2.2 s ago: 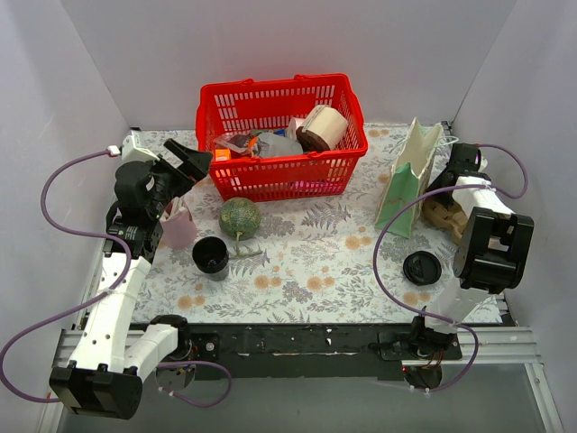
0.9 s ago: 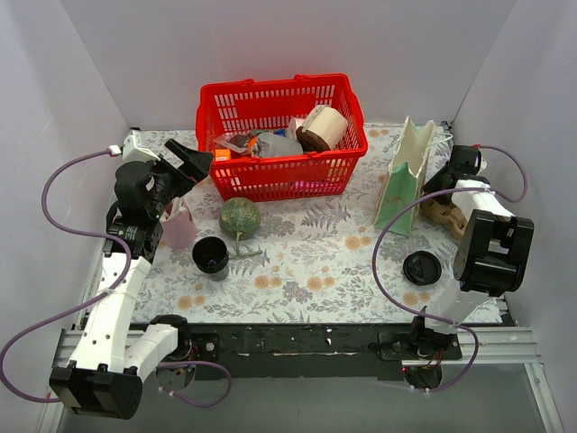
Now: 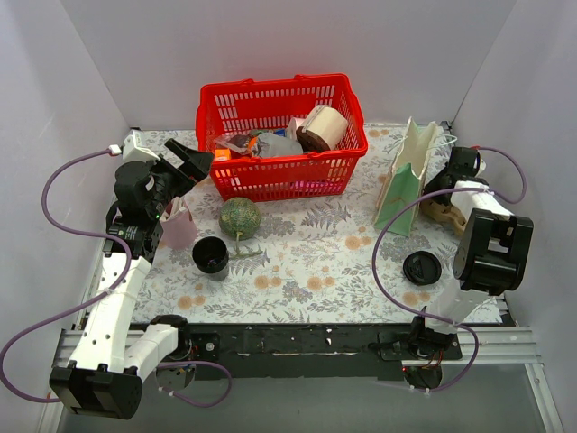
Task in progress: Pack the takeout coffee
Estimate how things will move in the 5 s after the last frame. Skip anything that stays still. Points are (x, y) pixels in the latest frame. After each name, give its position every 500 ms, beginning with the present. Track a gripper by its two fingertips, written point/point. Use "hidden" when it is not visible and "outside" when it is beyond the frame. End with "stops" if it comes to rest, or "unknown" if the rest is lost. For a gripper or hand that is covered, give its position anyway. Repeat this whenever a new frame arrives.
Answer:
brown cardboard cup carrier: (450, 214) (450, 208) (449, 209) (448, 209) (448, 209) (446, 209) (445, 208) (445, 208) (448, 210) (484, 187) (409, 121)
robot's left gripper: (188, 170)/(211, 153) (189, 170)/(212, 153) (190, 172)/(213, 155) (190, 172)/(213, 155) (190, 172)/(213, 155) (190, 172)/(213, 155) (190, 172)/(213, 155) (191, 172)/(213, 155) (195, 171)/(218, 156) (211, 172)/(232, 159) (227, 177)/(247, 165)
robot's right gripper: (427, 192)/(430, 195) (437, 191)/(437, 191) (424, 193)/(429, 196) (426, 191)/(431, 194) (425, 191)/(431, 194) (421, 189)/(427, 193) (419, 188)/(427, 193) (423, 192)/(425, 193) (429, 194)/(429, 194) (447, 187)/(448, 187) (375, 100)/(376, 100)

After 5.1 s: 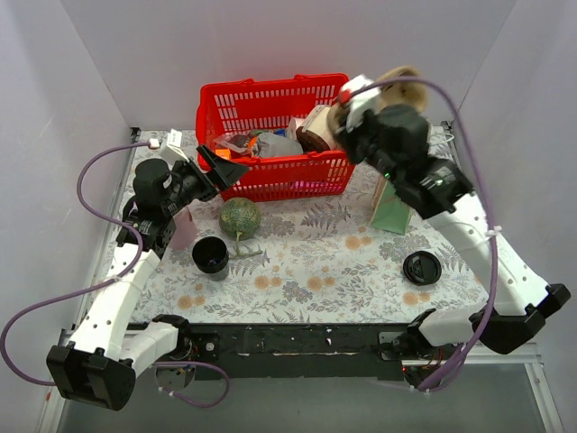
green paper bag: (400, 175) (400, 175) (404, 172) (409, 168) (426, 161) stops
brown cardboard cup carrier: (379, 101) (353, 150) (349, 180) (352, 204) (365, 205) stops
robot's left gripper: (227, 178)/(247, 166) (222, 183)/(243, 170) (219, 190)/(241, 176) (212, 201)/(237, 186) (202, 212)/(229, 196) (198, 216)/(226, 199) (210, 226)/(238, 210) (214, 243)/(230, 236) (220, 244)/(227, 241) (221, 242)/(223, 241) (220, 234)/(222, 234)
robot's right gripper: (338, 132)/(339, 132) (314, 193)/(314, 192) (322, 253)/(322, 253) (327, 236)/(327, 236) (346, 224)/(347, 223) (334, 213)/(350, 198) (335, 222)/(352, 206) (336, 220)/(353, 206) (337, 219)/(355, 205) (336, 220)/(353, 206) (332, 224)/(348, 209)

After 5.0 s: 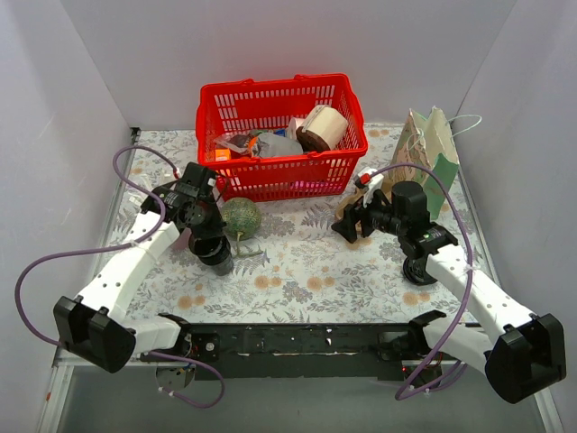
dark translucent coffee cup: (208, 245) (196, 218) (236, 203) (279, 222) (304, 238) (309, 238) stops
black cup lid: (422, 267) (422, 267) (422, 267) (422, 267) (422, 267) (422, 267) (422, 267) (421, 263) (414, 240) (389, 222) (327, 211)
robot's left gripper: (219, 234)/(221, 233) (208, 208)/(210, 208) (225, 184)/(227, 183) (308, 230)/(310, 230) (315, 241)/(318, 241) (309, 243)/(332, 247) (306, 235)/(339, 240) (307, 231)/(340, 235) (307, 231)/(340, 236) (289, 227)/(322, 230) (282, 227)/(302, 235)
robot's right gripper: (332, 224)/(348, 210) (333, 223)/(349, 207) (356, 219)/(380, 216) (401, 236)/(427, 247) (409, 245)/(426, 252) (410, 253)/(421, 258) (413, 253)/(419, 256) (415, 253)/(415, 253) (419, 250)/(419, 250) (376, 209)/(376, 209) (337, 209)/(337, 209)

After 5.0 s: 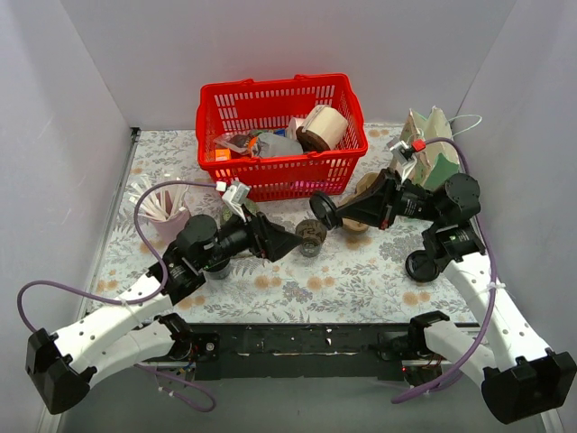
black cup lid: (324, 210) (317, 215) (312, 213) (312, 211) (307, 209) (303, 208) (301, 212) (301, 215) (306, 209) (314, 211) (322, 211)
robot's left gripper: (284, 227)/(303, 236) (294, 215)/(305, 232) (293, 177)/(316, 175) (283, 197)/(310, 190) (293, 204)/(306, 200) (295, 205)/(297, 204) (282, 204)/(284, 205) (290, 199)/(291, 202) (290, 196)/(291, 198) (305, 204)/(306, 206) (321, 212)/(321, 213)
robot's right gripper: (336, 210)/(336, 210) (331, 203)/(331, 203) (317, 219)/(317, 219) (309, 222)/(309, 222) (308, 221)/(308, 221) (302, 226)/(305, 219) (309, 215)/(335, 195) (320, 217)/(332, 215) (330, 209)/(337, 209) (332, 195)/(341, 207) (334, 188)/(341, 206)

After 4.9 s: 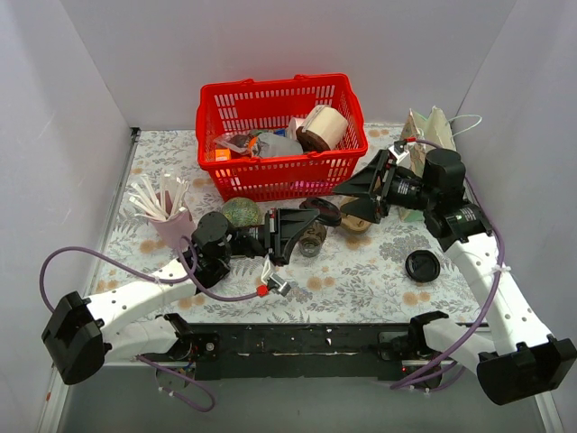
black cup lid: (321, 212) (327, 206) (330, 200) (333, 197) (336, 195) (340, 192) (339, 216) (329, 224) (322, 230) (318, 230) (316, 232)
robot's left gripper: (319, 212)/(320, 213) (328, 210)/(328, 211) (332, 205)/(332, 206) (332, 204)/(332, 205) (329, 206)/(330, 220) (303, 170)/(326, 219) (289, 196)/(314, 204) (281, 226)/(310, 217) (282, 232)/(306, 221) (285, 237)/(310, 227) (288, 236)/(312, 226)
robot's right gripper: (334, 188)/(340, 206) (334, 196)/(340, 215) (337, 192)/(339, 205) (339, 191)/(339, 195) (343, 187)/(342, 189) (344, 180)/(344, 182) (343, 209)/(344, 210) (331, 218)/(333, 219) (323, 224)/(325, 225) (321, 223)/(324, 225) (317, 219)/(325, 222)

